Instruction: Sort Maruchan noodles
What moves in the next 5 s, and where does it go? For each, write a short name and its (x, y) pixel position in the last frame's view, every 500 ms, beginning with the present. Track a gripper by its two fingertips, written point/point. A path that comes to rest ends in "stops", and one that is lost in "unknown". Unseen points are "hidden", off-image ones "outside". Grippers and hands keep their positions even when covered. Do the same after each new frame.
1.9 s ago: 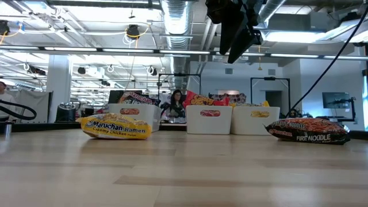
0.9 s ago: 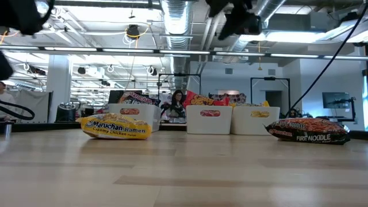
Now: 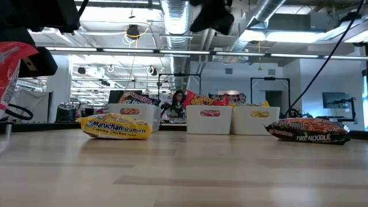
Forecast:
red Saucy Noods packet: (3, 78) (2, 78) (1, 79) (2, 81) (1, 85) (1, 94) (12, 90) (58, 90) (93, 84) (113, 81) (129, 70)
robot's left gripper: outside outside outside outside outside outside outside (63, 54)/(63, 54) (93, 55)/(93, 55) (108, 54)/(108, 54) (135, 42)/(135, 42)
robot's right gripper: (196, 6)/(195, 32) (144, 25)/(146, 49) (132, 12)/(131, 42) (128, 21)/(135, 51) (126, 28)/(137, 56) (125, 30)/(138, 57) (128, 9)/(139, 43) (138, 16)/(150, 50) (138, 17)/(149, 51) (141, 28)/(153, 58) (141, 34)/(152, 58)

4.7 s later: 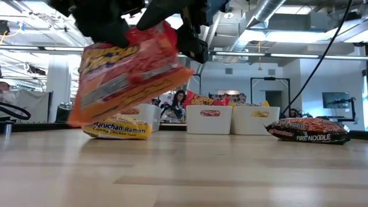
red Saucy Noods packet: (128, 75) (129, 66) (136, 73) (167, 77) (208, 79) (216, 83) (216, 87) (205, 96) (204, 98) (205, 94) (205, 94)
robot's left gripper: (125, 44)/(125, 44) (138, 45)/(138, 45) (138, 40)/(133, 30) (158, 24)/(153, 8) (177, 30)/(176, 18) (178, 45)/(179, 36) (177, 49)/(179, 41) stops
robot's right gripper: (140, 29)/(152, 58) (145, 42)/(149, 52) (146, 47)/(146, 48) (178, 68)/(179, 69) (209, 63)/(209, 63) (222, 69)/(222, 69) (216, 73)/(216, 73) (206, 84)/(206, 84) (206, 88)/(206, 88) (210, 77)/(211, 78) (215, 71)/(217, 76)

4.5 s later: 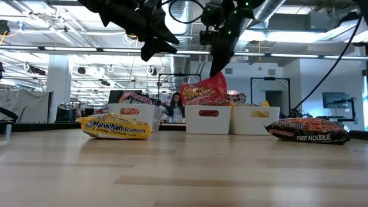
robot's left gripper: (176, 50)/(178, 43) (176, 50)/(178, 43) (176, 50)/(178, 43) (176, 52)/(178, 45) (176, 52)/(178, 45) (176, 53)/(178, 46) (176, 53)/(178, 46) (176, 53)/(178, 46) (176, 53)/(178, 46) (176, 53)/(178, 46) (174, 57)/(176, 51)
robot's right gripper: (210, 77)/(211, 78) (215, 71)/(217, 76) (214, 75)/(217, 78) (214, 75)/(218, 77) (222, 72)/(226, 76) (211, 94)/(215, 98) (208, 102)/(214, 104) (210, 88)/(214, 92) (196, 86)/(201, 90) (199, 88)/(204, 91) (203, 59)/(208, 64)

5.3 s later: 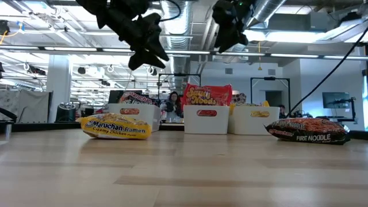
black Fire Noodle packet: (308, 131) (308, 131) (308, 131) (308, 131) (306, 131) (302, 129) (274, 105) (234, 70) (211, 55) (206, 54) (206, 54)
robot's left gripper: (165, 66)/(168, 60) (164, 60)/(167, 52) (164, 60)/(166, 52) (164, 59)/(166, 50) (164, 59)/(166, 51) (164, 59)/(166, 51) (161, 62)/(164, 53) (161, 61)/(165, 52) (167, 55)/(172, 45) (175, 49)/(179, 40) (182, 47)/(185, 38)
robot's right gripper: (214, 48)/(218, 53) (241, 47)/(244, 53) (286, 70)/(288, 75) (307, 104)/(307, 106) (304, 127)/(305, 127) (295, 128)/(295, 128) (277, 103)/(277, 103) (230, 57)/(230, 57) (213, 49)/(213, 49) (209, 49)/(209, 49) (209, 48)/(209, 48)

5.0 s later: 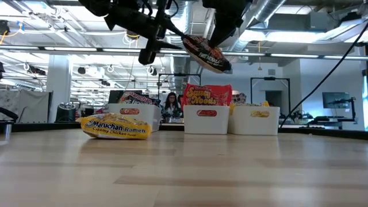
black Fire Noodle packet: (206, 54) (207, 54) (207, 50) (206, 47) (204, 46) (199, 47) (185, 47) (156, 47) (144, 59) (143, 79) (142, 100)
robot's left gripper: (182, 47)/(185, 38) (188, 46)/(191, 36) (187, 48)/(190, 38) (186, 48)/(189, 38) (188, 43)/(190, 33) (190, 31)/(190, 31) (172, 37)/(172, 37) (138, 34)/(138, 34) (136, 54)/(136, 53) (131, 76)/(131, 76) (130, 92)/(131, 90)
robot's right gripper: (209, 48)/(209, 48) (209, 49)/(209, 49) (207, 44)/(207, 44) (207, 39)/(207, 39) (204, 37)/(204, 38) (204, 38)/(204, 38) (206, 37)/(207, 37) (215, 29)/(216, 29) (215, 32)/(216, 32) stops

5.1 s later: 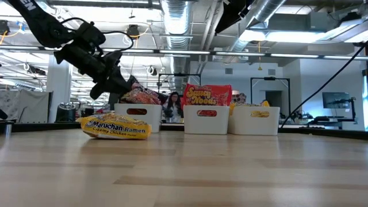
robot's left gripper: (129, 92)/(131, 89) (126, 89)/(130, 82) (134, 69)/(137, 61) (132, 89)/(137, 82) (127, 112)/(133, 106) (123, 104)/(129, 98) (127, 78)/(131, 70) (123, 40)/(125, 29) (122, 33)/(123, 22) stops
robot's right gripper: (216, 32)/(216, 32) (216, 32)/(216, 32) (216, 32)/(216, 32) (216, 32)/(216, 32) (216, 32)/(216, 32) (215, 32)/(216, 32) (214, 31)/(216, 32) (200, 7)/(202, 14) outside/(162, 1) (124, 36)/(130, 41) (109, 75)/(116, 78)

